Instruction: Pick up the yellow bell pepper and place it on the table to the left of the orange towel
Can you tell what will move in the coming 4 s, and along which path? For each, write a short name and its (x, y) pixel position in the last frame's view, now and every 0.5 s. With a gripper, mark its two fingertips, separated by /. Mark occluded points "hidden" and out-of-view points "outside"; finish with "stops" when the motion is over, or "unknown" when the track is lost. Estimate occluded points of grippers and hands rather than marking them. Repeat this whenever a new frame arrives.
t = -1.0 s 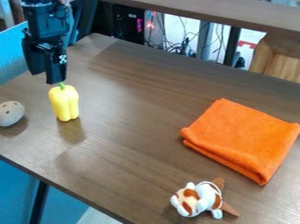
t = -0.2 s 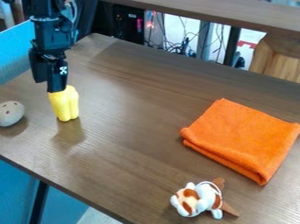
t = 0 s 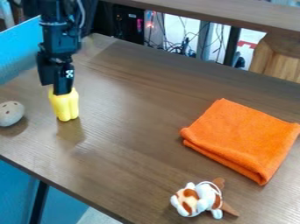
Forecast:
yellow bell pepper: (64, 102) (63, 102) (63, 102) (75, 108) (116, 121) (149, 143) (157, 149) (158, 150) (158, 152)
black robot gripper: (63, 94)/(49, 84) (64, 94)/(54, 86) (62, 89)/(60, 87) (79, 95)/(77, 92) (120, 109)/(120, 105) (152, 130)/(152, 126) (146, 124)/(146, 118) (131, 112)/(132, 103) (115, 100)/(117, 87)

